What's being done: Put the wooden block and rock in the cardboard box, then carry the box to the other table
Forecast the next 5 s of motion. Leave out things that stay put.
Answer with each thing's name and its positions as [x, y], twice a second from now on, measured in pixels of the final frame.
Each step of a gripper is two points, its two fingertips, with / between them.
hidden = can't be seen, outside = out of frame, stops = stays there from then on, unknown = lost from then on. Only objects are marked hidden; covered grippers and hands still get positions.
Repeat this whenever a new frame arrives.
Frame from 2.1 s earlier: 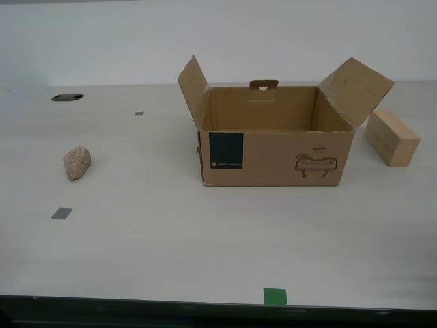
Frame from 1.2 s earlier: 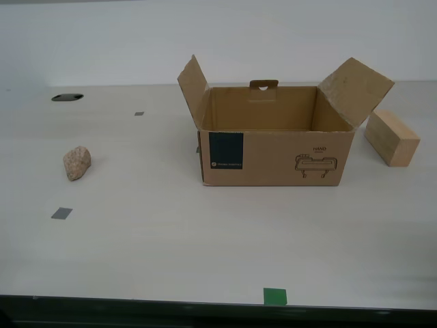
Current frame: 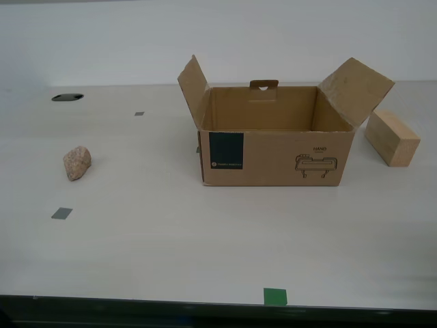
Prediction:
open cardboard box: [274, 134] [274, 134] [274, 134] [274, 134] [274, 134] [274, 134] [274, 134] [275, 134] [276, 134] [273, 134] [259, 135]
left gripper: outside outside outside [0, 23]/[11, 18] [0, 23]/[11, 18] [0, 23]/[12, 18] [0, 29]/[15, 24] [0, 36]/[19, 31] [0, 44]/[23, 39] [0, 46]/[24, 41] [0, 52]/[25, 46]
right gripper: outside outside outside outside [399, 33]/[436, 33] [406, 64]/[436, 65] [400, 80]/[434, 81] [392, 92]/[431, 92] [384, 103]/[428, 104] [381, 109]/[425, 110] [380, 131]/[423, 133]

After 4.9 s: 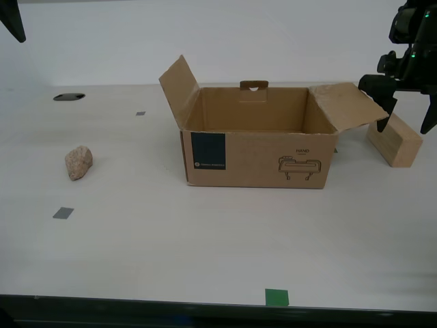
left gripper: [0, 47]/[23, 42] [0, 75]/[35, 70] [5, 102]/[50, 96] [24, 125]/[72, 120] [43, 141]/[87, 139] [51, 151]/[93, 150] [59, 160]/[100, 161] [65, 167]/[104, 169] stops
right gripper: [380, 131]/[423, 133] [379, 130]/[422, 132] [379, 130]/[421, 132] [378, 131]/[421, 132] [378, 131]/[421, 132] [378, 131]/[420, 132] [378, 131]/[420, 132] [378, 130]/[420, 132] [377, 129]/[419, 131] [374, 131]/[415, 132] [372, 141]/[414, 140]

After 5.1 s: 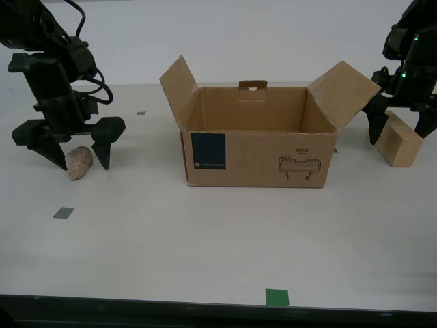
pinkish speckled rock: [79, 163] [79, 163] [79, 163] [79, 163] [78, 157] [77, 149] [76, 142] [72, 116] [67, 86] [74, 57] [100, 26]
wooden block: [395, 138] [395, 138] [395, 138] [395, 138] [396, 139] [397, 140] [398, 141] [403, 118] [412, 83] [425, 40] [428, 10]
left gripper: [66, 169]/[106, 169] [66, 169]/[106, 169] [68, 168]/[104, 169] [69, 166]/[102, 168] [69, 159]/[99, 162] [69, 151]/[95, 154] [69, 142]/[92, 146] [66, 116]/[88, 120] [61, 86]/[84, 91] [68, 57]/[92, 61] [95, 25]/[119, 29]
right gripper: [372, 143]/[414, 142] [372, 144]/[414, 142] [376, 144]/[410, 141] [380, 144]/[407, 139] [382, 145]/[407, 139] [383, 145]/[409, 140] [384, 146]/[410, 140] [389, 123]/[416, 117] [397, 88]/[426, 82] [411, 44]/[436, 38] [414, 9]/[436, 3]

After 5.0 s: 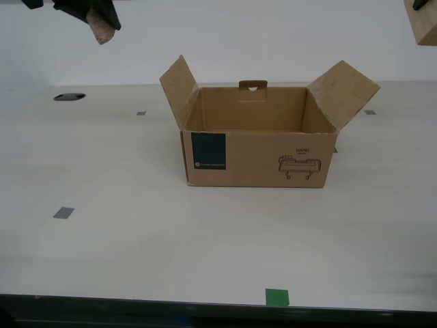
pinkish speckled rock: [100, 26] hidden hidden hidden [207, 1] [216, 13] [229, 38] [233, 51] stops
wooden block: [428, 10] [409, 3] [386, 1] [362, 1] [338, 1] [318, 18] [310, 41] [309, 46] [308, 45] [305, 45] [303, 45]
left gripper: [95, 25]/[119, 29] outside outside outside outside [236, 13]/[242, 20] [242, 30]/[247, 37] [245, 43]/[251, 50] stops
right gripper: [414, 9]/[436, 3] outside outside outside outside [292, 27]/[307, 22] [294, 40]/[308, 36] [293, 50]/[307, 45] [292, 49]/[306, 45] [288, 49]/[303, 44] [287, 49]/[301, 44]

